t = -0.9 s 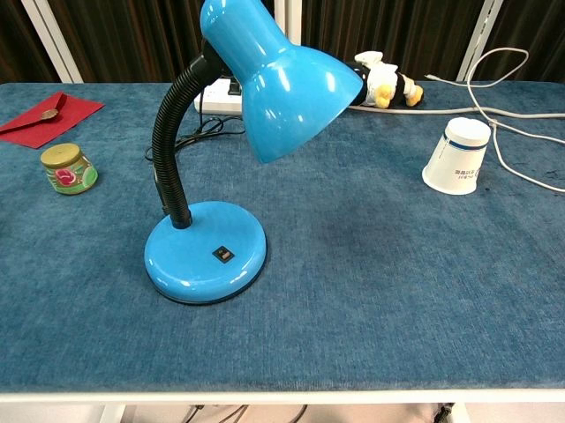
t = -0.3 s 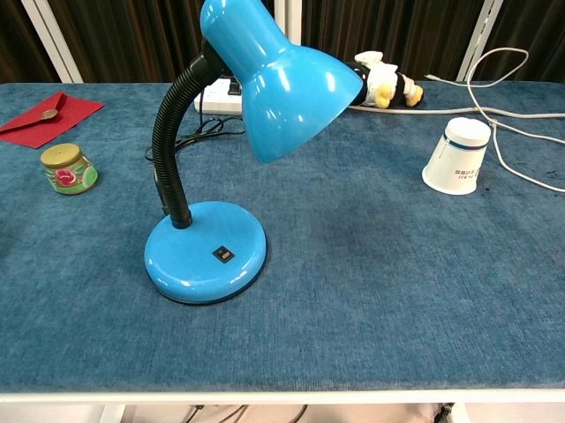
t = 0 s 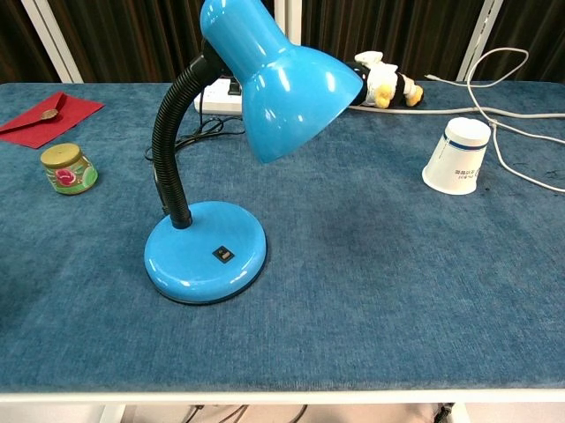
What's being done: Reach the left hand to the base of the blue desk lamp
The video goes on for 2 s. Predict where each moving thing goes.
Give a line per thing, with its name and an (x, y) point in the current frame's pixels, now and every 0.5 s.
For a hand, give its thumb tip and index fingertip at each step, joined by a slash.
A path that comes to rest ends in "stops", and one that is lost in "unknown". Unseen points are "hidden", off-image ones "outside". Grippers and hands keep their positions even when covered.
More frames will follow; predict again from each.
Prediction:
robot hand: outside (81, 300)/(150, 233) (138, 302)/(206, 238) (148, 310)/(220, 253) (154, 318)/(227, 260)

